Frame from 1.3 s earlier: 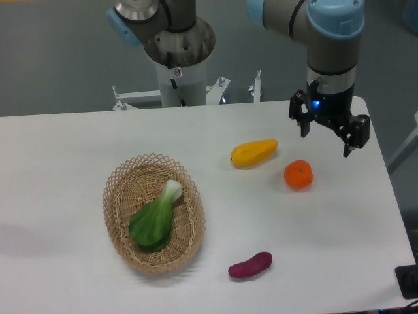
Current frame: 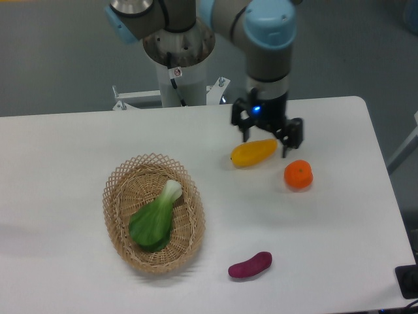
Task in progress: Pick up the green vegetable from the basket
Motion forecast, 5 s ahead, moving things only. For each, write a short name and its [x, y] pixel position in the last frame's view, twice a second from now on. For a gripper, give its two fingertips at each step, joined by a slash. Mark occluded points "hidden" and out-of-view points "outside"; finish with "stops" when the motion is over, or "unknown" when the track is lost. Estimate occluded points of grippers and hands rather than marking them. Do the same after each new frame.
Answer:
green bok choy: [154, 218] [154, 218] [154, 218] [154, 219] [155, 220] [155, 220] [165, 225] [199, 223] [250, 208] [292, 190] [300, 186]
gripper: [283, 154]/[247, 140] [221, 183]/[188, 168] [182, 200]/[154, 182] [179, 206]/[151, 188] [179, 205]/[152, 188] [175, 204]/[167, 199] [179, 206]/[171, 202] [212, 203]/[205, 199] [271, 185]/[263, 181] [317, 167]/[309, 163] [321, 166]/[313, 162]

